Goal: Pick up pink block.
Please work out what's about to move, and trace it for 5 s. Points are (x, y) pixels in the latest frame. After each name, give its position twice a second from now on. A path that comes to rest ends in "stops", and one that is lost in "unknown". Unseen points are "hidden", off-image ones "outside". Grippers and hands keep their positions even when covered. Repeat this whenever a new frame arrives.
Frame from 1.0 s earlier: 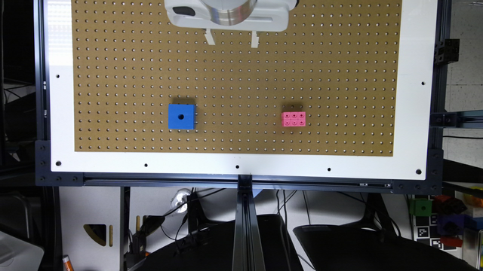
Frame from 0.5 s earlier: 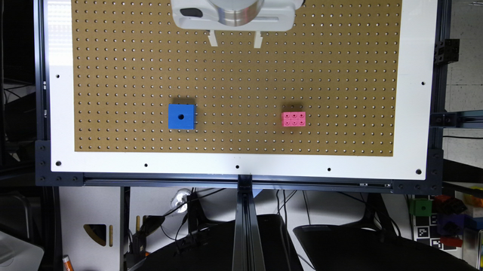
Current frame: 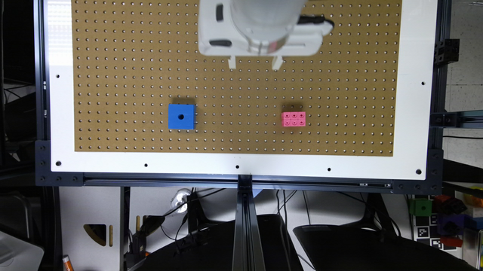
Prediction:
gripper: (254, 63) (271, 91) (286, 101) (301, 106) (296, 109) (295, 112) (297, 120) (295, 123) (296, 123) (294, 124) (299, 124)

